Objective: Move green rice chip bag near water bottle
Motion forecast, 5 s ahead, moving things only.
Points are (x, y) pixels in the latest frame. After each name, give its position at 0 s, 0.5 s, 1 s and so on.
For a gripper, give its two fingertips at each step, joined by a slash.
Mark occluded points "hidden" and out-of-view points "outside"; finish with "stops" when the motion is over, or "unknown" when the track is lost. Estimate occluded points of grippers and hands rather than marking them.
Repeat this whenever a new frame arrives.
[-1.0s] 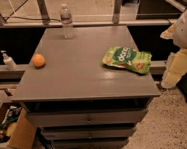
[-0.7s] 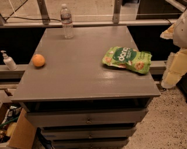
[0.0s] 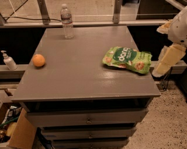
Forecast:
green rice chip bag: (127, 60) (127, 60) (127, 60) (127, 60) (127, 60) (128, 58) (130, 55) (130, 53) (128, 51) (119, 41) (117, 38)
robot gripper with yellow fingers: (156, 75)/(155, 69) (145, 65)/(145, 59) (135, 62)/(136, 56) (129, 62)/(130, 55) (127, 64)/(130, 54) (127, 62)/(129, 52) (128, 57)/(129, 52) (127, 53)/(128, 50) (125, 47)/(125, 45) (118, 37)/(118, 35) (115, 33)/(115, 31)

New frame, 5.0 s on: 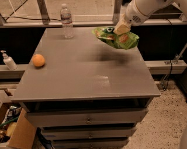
green rice chip bag: (117, 38) (110, 37) (104, 35) (98, 35) (93, 35) (91, 36) (89, 37) (88, 38) (86, 38) (84, 40) (83, 41)
robot gripper with yellow fingers: (115, 33)/(115, 31) (109, 33)/(109, 30) (103, 32)/(103, 29) (97, 31)/(97, 29) (92, 32)/(92, 30) (89, 33)/(89, 31) (87, 34)/(87, 32) (86, 34)/(86, 32) (85, 33)/(85, 31) (82, 36)/(82, 33) (86, 37)/(86, 33)

